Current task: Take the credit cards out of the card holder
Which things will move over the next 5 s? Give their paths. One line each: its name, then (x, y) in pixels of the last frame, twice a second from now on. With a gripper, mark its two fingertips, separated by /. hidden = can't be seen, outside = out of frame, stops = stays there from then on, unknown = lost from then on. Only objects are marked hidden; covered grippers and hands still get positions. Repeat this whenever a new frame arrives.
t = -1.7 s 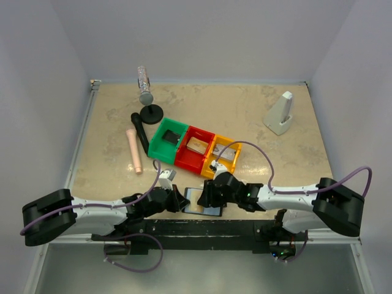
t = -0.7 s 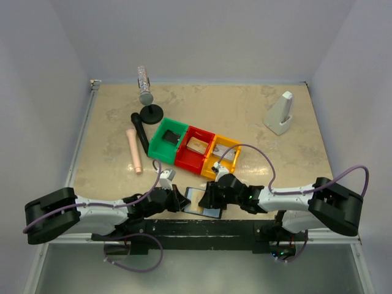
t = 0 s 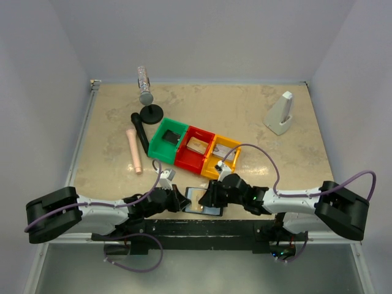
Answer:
gold credit card: (197, 200) (197, 200) (198, 199) (198, 199) (198, 199) (198, 199) (199, 199) (203, 200) (206, 200) (211, 199) (211, 196)
robot's left gripper: (191, 201)/(191, 201) (191, 202)/(191, 202) (192, 202)/(192, 202) (192, 202)/(192, 202) (192, 202)/(192, 202) (192, 202)/(192, 202) (192, 202)/(192, 202) (191, 203)/(191, 203) (191, 203)/(191, 203) (191, 203)/(191, 203) (193, 191)/(198, 192)
robot's right gripper: (199, 202)/(202, 202) (199, 202)/(202, 202) (199, 200)/(203, 200) (201, 200)/(202, 200) (201, 200)/(202, 200) (201, 200)/(202, 200) (203, 200)/(203, 200) (207, 201)/(207, 201) (210, 202)/(210, 202) (216, 201)/(216, 201) (218, 196)/(218, 196)

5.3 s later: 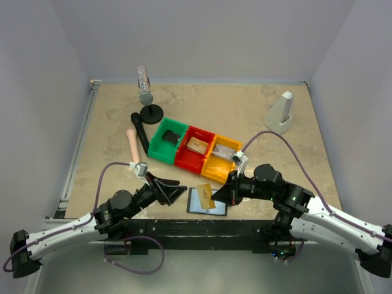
gold credit card: (206, 196) (199, 195) (201, 192) (201, 189) (201, 189) (201, 189) (200, 189) (200, 189) (200, 190) (199, 188) (192, 173)
robot's left gripper: (180, 182)/(187, 186) (188, 182)/(188, 186) (185, 180)/(185, 186) (192, 188)/(193, 191) (191, 188)/(192, 191) (190, 186)/(190, 191) (193, 189)/(194, 192) (194, 190)/(194, 192) (194, 190)/(194, 192) (193, 190)/(193, 190) (187, 179)/(187, 179)
robot's right gripper: (212, 197)/(212, 197) (203, 197)/(203, 197) (209, 193)/(209, 193) (207, 190)/(207, 190) (207, 190)/(207, 190) (209, 189)/(209, 189) (207, 189)/(207, 189) (207, 190)/(207, 190) (207, 191)/(207, 191) (206, 193)/(210, 189) (223, 195)/(234, 188)

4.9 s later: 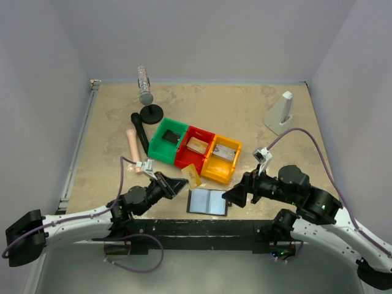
gold credit card: (192, 176) (191, 150) (194, 143) (195, 144) (196, 145) (197, 145) (197, 145) (198, 145) (198, 145) (198, 145) hidden
robot's left gripper: (188, 180)/(188, 180) (189, 154)/(189, 154) (191, 145)/(191, 145) (193, 148)/(193, 148) (196, 145)/(196, 145) (197, 146)/(197, 146) (197, 148)/(197, 147) (197, 151)/(199, 149) (195, 152)/(196, 150) (192, 151)/(192, 151) (192, 154)/(192, 154)
robot's right gripper: (222, 195)/(233, 187) (228, 201)/(239, 194) (233, 205)/(243, 197) (235, 207)/(245, 199) stops

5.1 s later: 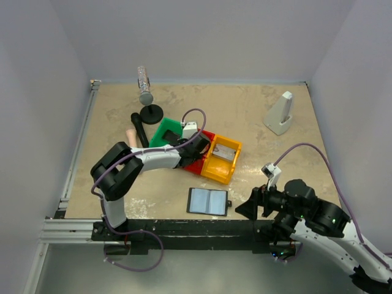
robot's left gripper: (193, 153)/(193, 153) (195, 151)/(195, 151) (186, 147)/(190, 147) (167, 186)/(179, 186) (162, 196)/(178, 193) (165, 197)/(180, 195) (170, 197)/(186, 196) (185, 197)/(196, 198) (189, 200)/(200, 201) (192, 202)/(203, 203) (199, 204)/(208, 206)
robot's right gripper: (236, 209)/(247, 201) (235, 209)/(246, 201) (235, 207)/(248, 200) (222, 208)/(238, 204) (222, 203)/(237, 201) (224, 202)/(234, 201) (230, 204)/(230, 204) stops

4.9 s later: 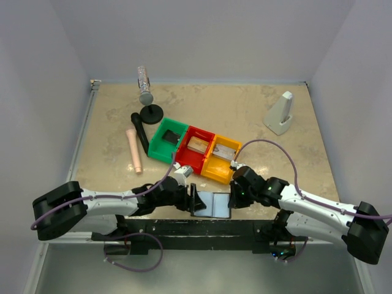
robot's left gripper: (197, 204)/(206, 206) (210, 202)/(219, 205) (209, 201)/(218, 205) (199, 195)/(208, 198) (202, 199)/(211, 202) (201, 195)/(212, 199) (201, 197)/(212, 202) (201, 197)/(213, 202) (203, 198)/(215, 204) (202, 198)/(214, 204) (197, 194)/(210, 199)

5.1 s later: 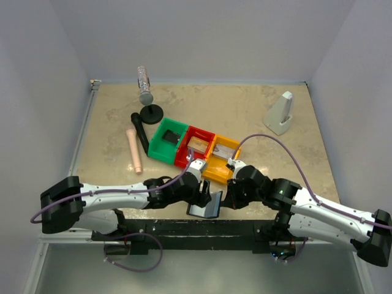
robot's left gripper: (198, 193)/(211, 198) (203, 198)/(215, 204) (204, 199)/(215, 205) (202, 198)/(213, 203) (197, 194)/(208, 199) (200, 196)/(212, 202) (201, 198)/(214, 204) (203, 199)/(216, 205) (200, 199)/(212, 205) (201, 196)/(214, 203) (205, 198)/(218, 205)

